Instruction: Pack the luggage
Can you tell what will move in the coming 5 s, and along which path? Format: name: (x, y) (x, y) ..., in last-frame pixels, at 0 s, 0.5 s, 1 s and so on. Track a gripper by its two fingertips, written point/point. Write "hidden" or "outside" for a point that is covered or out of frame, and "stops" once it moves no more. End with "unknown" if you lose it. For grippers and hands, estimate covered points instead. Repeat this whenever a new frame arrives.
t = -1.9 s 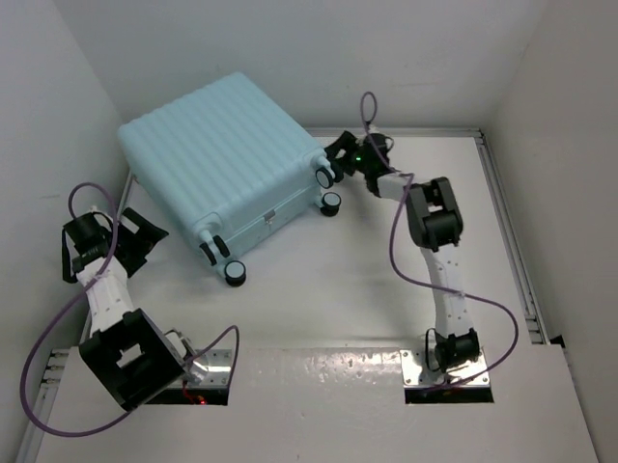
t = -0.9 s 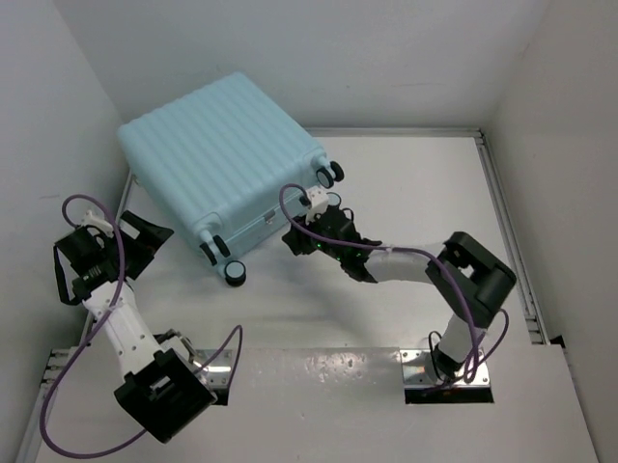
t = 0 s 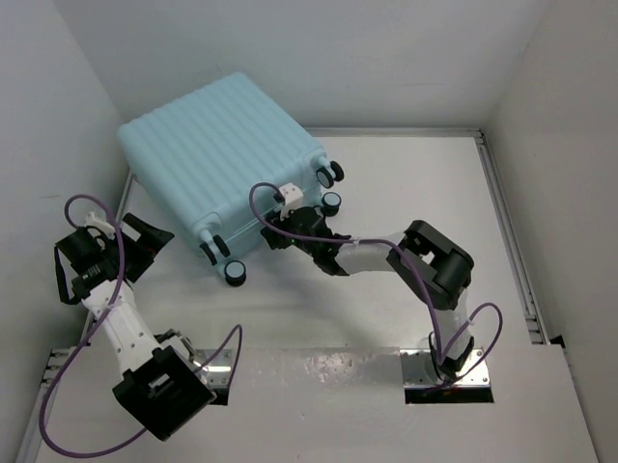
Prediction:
robot's left gripper: (151, 257)/(170, 234) (150, 259)/(168, 236) (147, 263)/(164, 238) (147, 228)/(164, 210) (195, 243)/(208, 226) (205, 266)/(217, 246) (208, 244)/(219, 222) (232, 239)/(240, 225) (226, 235)/(235, 222) (187, 180)/(217, 186) (252, 212)/(246, 250)
robot's right gripper: (264, 229)/(273, 224) (271, 225)/(271, 225) (294, 209)/(294, 209) (307, 203)/(307, 203) (307, 203)/(307, 203) (307, 203)/(307, 203) (306, 203)/(306, 203) (312, 197)/(312, 197) (316, 194)/(316, 194) (319, 195)/(319, 195) (322, 197)/(322, 197)

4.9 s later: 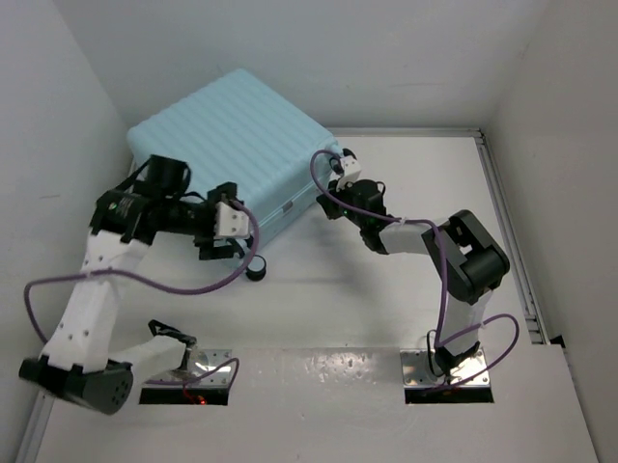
light blue suitcase: (236, 165) (236, 165) (236, 165) (237, 165) (243, 163) (245, 158) (246, 155) (246, 155) (246, 155) (244, 156) (241, 157)
robot's left gripper: (244, 211)/(241, 249) (264, 218)/(247, 251) (257, 234)/(238, 265) (245, 231)/(233, 248) (243, 229)/(233, 243) (241, 219)/(232, 233) (241, 216)/(232, 230) (242, 217)/(232, 231) (243, 217)/(233, 231) (254, 197)/(241, 230) (206, 142)/(237, 171)
robot's right gripper: (321, 197)/(321, 197) (322, 197)/(322, 197) (322, 197)/(322, 197) (323, 197)/(323, 197) (338, 193)/(338, 193) (346, 182)/(346, 182) (351, 162)/(351, 162) (335, 141)/(335, 141) (314, 127)/(314, 127) (328, 148)/(347, 150) (329, 171)/(341, 175)

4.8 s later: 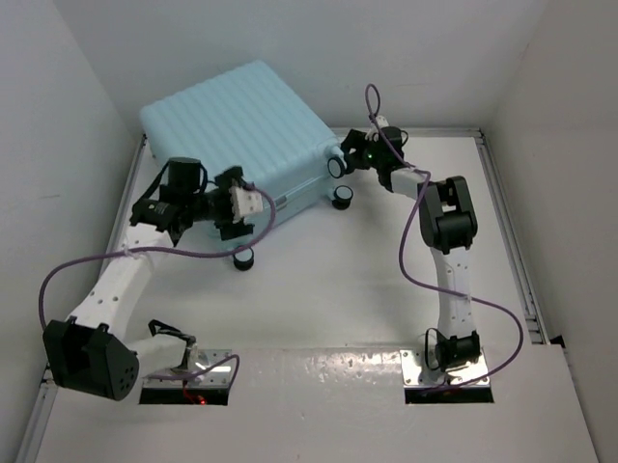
light blue suitcase: (241, 156) (234, 162) (217, 174) (214, 180) (228, 178) (225, 174) (215, 169) (210, 167) stops
robot's left gripper: (243, 184)/(251, 221) (144, 145)/(187, 145) (104, 184)/(134, 164) (154, 120)/(170, 115) (179, 104)/(201, 102) (153, 152)/(187, 166) (169, 225)/(198, 241) (180, 228)/(206, 245) (183, 227)/(210, 242) (181, 226)/(209, 240) (186, 239)/(206, 250)
robot's right gripper: (330, 154)/(345, 158) (330, 178)/(337, 183) (315, 251)/(321, 253) (355, 227)/(363, 223) (317, 232)/(322, 223) (252, 241)/(257, 229) (262, 218)/(278, 205) (291, 221)/(301, 214) (261, 229)/(274, 219) (274, 204)/(274, 204) (279, 208)/(279, 208)

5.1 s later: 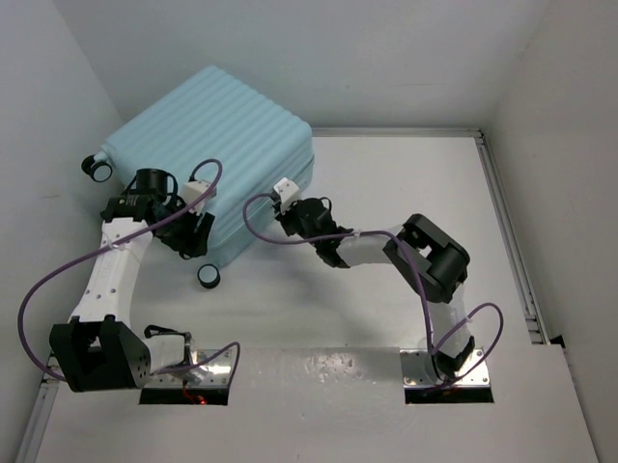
light blue suitcase: (210, 167) (210, 167) (209, 163) (207, 159) (207, 159) (208, 159) (210, 160) (216, 171) (207, 162) (196, 158) (180, 162)
robot's left gripper: (187, 240)/(206, 251) (186, 241)/(200, 250) (172, 237)/(186, 246) (157, 231)/(171, 240) (159, 229)/(173, 239) (165, 227)/(180, 237) (167, 221)/(177, 235) (163, 231)/(168, 247) (159, 218)/(163, 236) (142, 199)/(159, 229) (90, 140)/(136, 146)
robot's right gripper: (279, 209)/(279, 209) (281, 207)/(281, 207) (309, 183)/(309, 183) (321, 159)/(321, 159) (308, 141)/(308, 141) (296, 131)/(296, 131) (299, 137)/(299, 137) (304, 158)/(304, 158) (290, 131)/(292, 131) (292, 137)/(304, 136) (274, 175)/(286, 174)

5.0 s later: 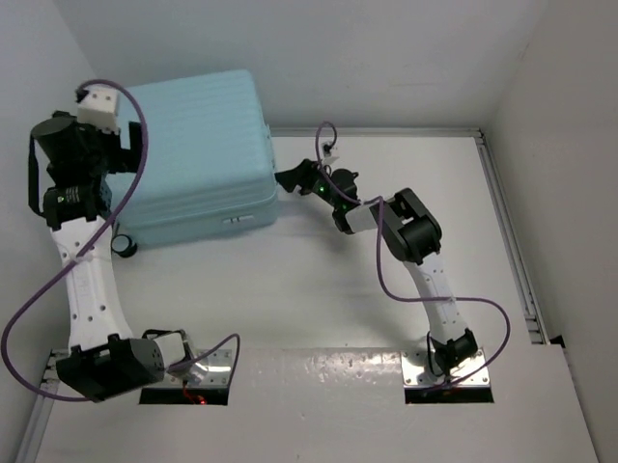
light blue suitcase: (182, 161) (169, 171) (168, 172) (168, 173) (174, 181) (240, 198) (255, 202) stops
robot's left gripper: (90, 140)/(136, 146) (175, 137)/(201, 144) (180, 156)/(209, 165) (153, 151)/(188, 160) (116, 164)/(155, 163) (102, 192)/(133, 178) (146, 262)/(159, 232) (150, 210)/(159, 182) (139, 194)/(148, 167) (156, 178)/(163, 152) (157, 173)/(161, 154)
robot's right gripper: (273, 175)/(286, 174) (258, 212)/(263, 206) (282, 148)/(287, 154) (253, 174)/(258, 180) (272, 189)/(274, 192) (340, 220)/(342, 223) (339, 227)/(342, 229) (334, 246)/(337, 249) stops

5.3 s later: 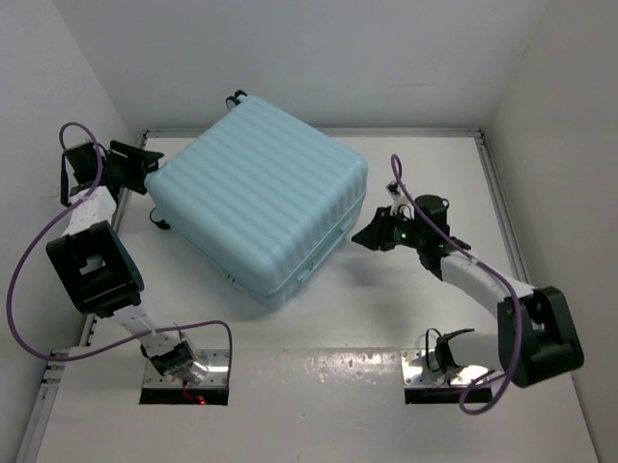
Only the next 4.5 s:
light blue suitcase: (258, 199) (258, 199) (257, 199) (257, 199) (254, 198) (254, 198) (254, 198) (254, 198) (260, 186) (261, 183)
robot's left gripper: (156, 173)/(159, 154) (155, 176)/(159, 158) (155, 178)/(159, 160) (154, 178)/(159, 160) (152, 179)/(157, 162) (150, 180)/(156, 163) (149, 180)/(155, 163) (116, 142)/(116, 142) (158, 150)/(158, 150) (119, 139)/(143, 137)
robot's right gripper: (353, 237)/(357, 236) (319, 263)/(323, 258) (311, 269)/(316, 263) (310, 261)/(310, 261) (315, 256)/(315, 256) (321, 250)/(321, 250) (349, 225)/(349, 225) (370, 188)/(370, 188) (366, 154)/(366, 154) (365, 152)/(365, 152)

